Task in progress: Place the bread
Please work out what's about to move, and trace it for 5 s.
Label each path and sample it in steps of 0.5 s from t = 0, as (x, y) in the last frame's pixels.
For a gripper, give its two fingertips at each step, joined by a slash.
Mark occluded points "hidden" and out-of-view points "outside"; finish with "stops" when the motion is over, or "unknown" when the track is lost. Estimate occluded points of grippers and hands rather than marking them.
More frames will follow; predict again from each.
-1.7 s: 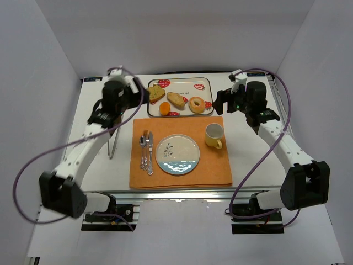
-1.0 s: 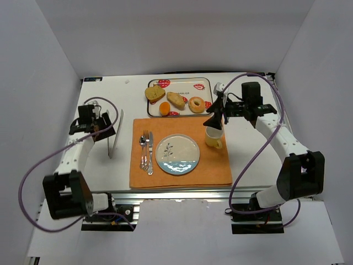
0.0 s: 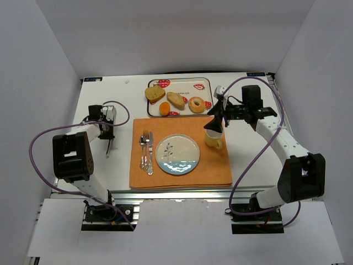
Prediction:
metal tongs: (111, 131) (121, 113) (133, 110) (146, 112) (149, 114) (152, 115) (155, 115) (157, 115) (158, 120) (165, 145) (167, 149)
small orange bun: (164, 109) (164, 109) (164, 109) (164, 109) (165, 109) (166, 109) (168, 109) (169, 107) (173, 111) (184, 137) (186, 144)
robot's left gripper: (112, 138)/(113, 138) (118, 120)/(120, 119) (138, 114)/(144, 111) (145, 118)/(150, 115) (147, 121)/(153, 118) (150, 121)/(156, 117) (151, 123)/(157, 119) (154, 122)/(159, 119) (156, 119)/(158, 118) (159, 131)/(161, 130) (164, 154)/(168, 152)

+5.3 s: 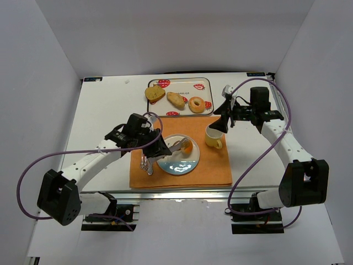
metal tongs: (168, 150) (168, 149) (167, 134) (165, 120) (164, 110) (165, 110) (166, 109) (161, 116) (158, 144) (156, 154) (150, 150)
oblong golden bread: (176, 100) (176, 100) (176, 100) (176, 100) (176, 100) (176, 100) (176, 98) (173, 105) (174, 135) (174, 147) (173, 146)
robot's left gripper: (165, 156)/(171, 154) (165, 155)/(171, 152) (164, 142)/(170, 140) (164, 120)/(168, 115) (165, 116)/(167, 109) (167, 115)/(169, 109) (168, 112)/(169, 109) (157, 120)/(160, 118) (156, 159)/(159, 158) (151, 160)/(159, 159) (150, 154)/(157, 153)

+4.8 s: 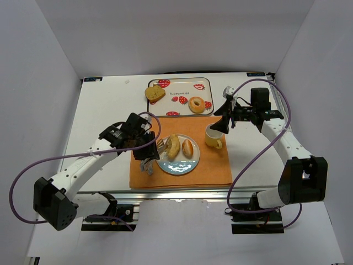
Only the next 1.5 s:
metal tongs: (155, 153) (143, 143) (129, 137) (116, 134)
robot's left gripper: (151, 159)/(159, 158) (147, 149)/(154, 148) (120, 137)/(122, 137) (112, 141)/(121, 140)

